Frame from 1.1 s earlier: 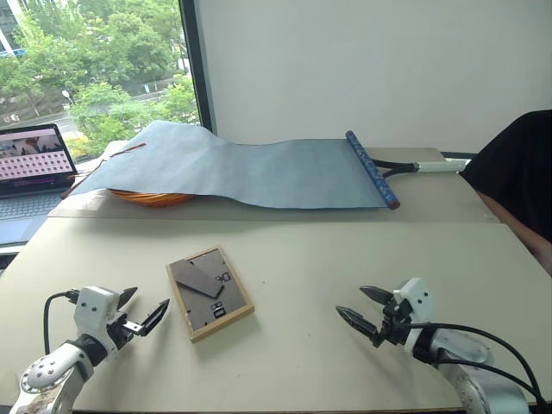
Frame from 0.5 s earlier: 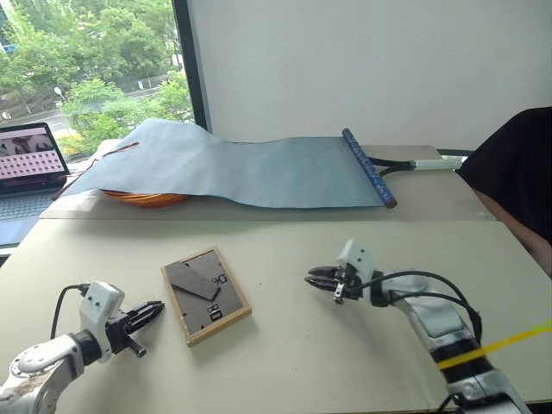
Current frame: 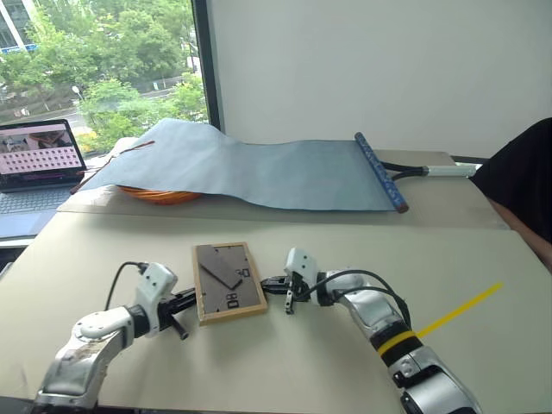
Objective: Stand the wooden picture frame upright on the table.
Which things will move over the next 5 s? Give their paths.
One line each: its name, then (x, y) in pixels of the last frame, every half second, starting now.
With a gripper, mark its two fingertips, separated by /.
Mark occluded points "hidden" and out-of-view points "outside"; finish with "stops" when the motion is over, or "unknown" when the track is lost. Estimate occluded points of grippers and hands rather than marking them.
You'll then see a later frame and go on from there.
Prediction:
wooden picture frame: (229, 282) (254, 280) (240, 285) (247, 279) (250, 285) (242, 288) (234, 292) (237, 292) (248, 287) (247, 276) (258, 272)
left gripper: (204, 295)/(201, 291) (243, 297)/(241, 293) (210, 310)/(207, 307) (219, 294)/(216, 290) (232, 292)/(230, 287) (218, 295)/(216, 292) (204, 301)/(202, 298) (216, 306)/(213, 306) (252, 305)/(246, 309) (255, 298)/(249, 301) (263, 297)/(257, 295)
right gripper: (259, 286)/(260, 282) (310, 300)/(312, 297) (316, 270)/(318, 267) (274, 270)/(276, 267) (283, 309)/(285, 304) (286, 301)/(289, 297) (294, 292)/(297, 288) (289, 291)/(292, 287) (276, 296)/(278, 292) (284, 289)/(286, 283) (304, 258)/(310, 239)

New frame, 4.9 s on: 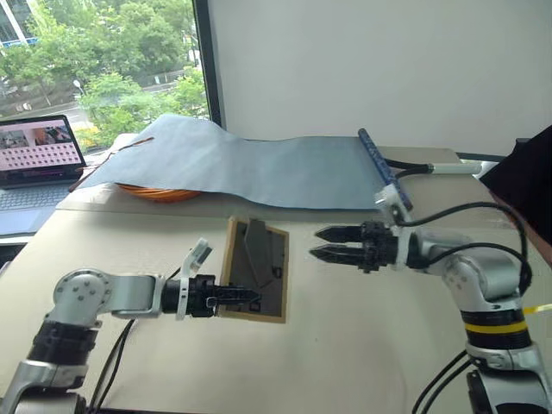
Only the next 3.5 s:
wooden picture frame: (255, 271) (268, 276) (263, 269) (255, 256) (259, 252) (262, 249) (284, 230) (300, 225)
left gripper: (261, 296)/(254, 295) (271, 300)/(265, 297) (263, 288)/(258, 287) (251, 271)/(245, 270) (245, 260)/(238, 259) (238, 249)/(231, 248) (213, 242)/(202, 235) (208, 241)/(193, 225)
right gripper: (309, 251)/(314, 234) (286, 286)/(294, 259) (312, 281)/(320, 253) (321, 263)/(328, 243) (309, 247)/(312, 245) (297, 232)/(296, 248) (306, 232)/(306, 244) (308, 246)/(313, 248)

